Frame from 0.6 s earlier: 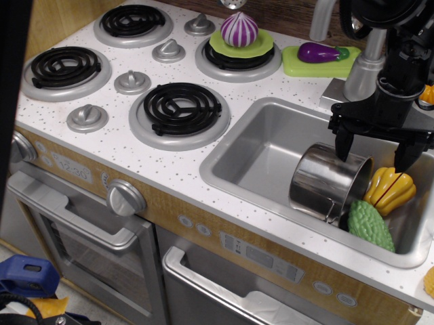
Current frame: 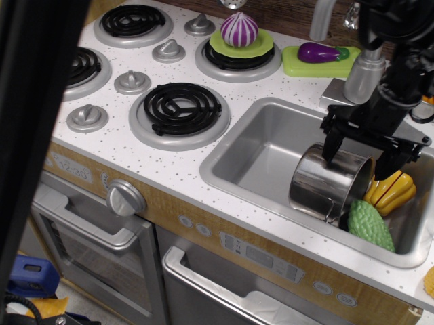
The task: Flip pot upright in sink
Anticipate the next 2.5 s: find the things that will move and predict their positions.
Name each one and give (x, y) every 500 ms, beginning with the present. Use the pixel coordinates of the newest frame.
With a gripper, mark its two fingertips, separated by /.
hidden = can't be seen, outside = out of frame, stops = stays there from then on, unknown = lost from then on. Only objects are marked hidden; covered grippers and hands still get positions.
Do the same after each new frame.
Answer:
steel pot: (331, 184) (331, 184) (328, 181) (321, 176) (314, 178) (290, 165)
black robot gripper: (327, 162)/(378, 180) (329, 156)/(376, 183) (300, 165)/(337, 188) (278, 165)/(300, 176) (266, 169)/(275, 176) (245, 153)/(254, 161)

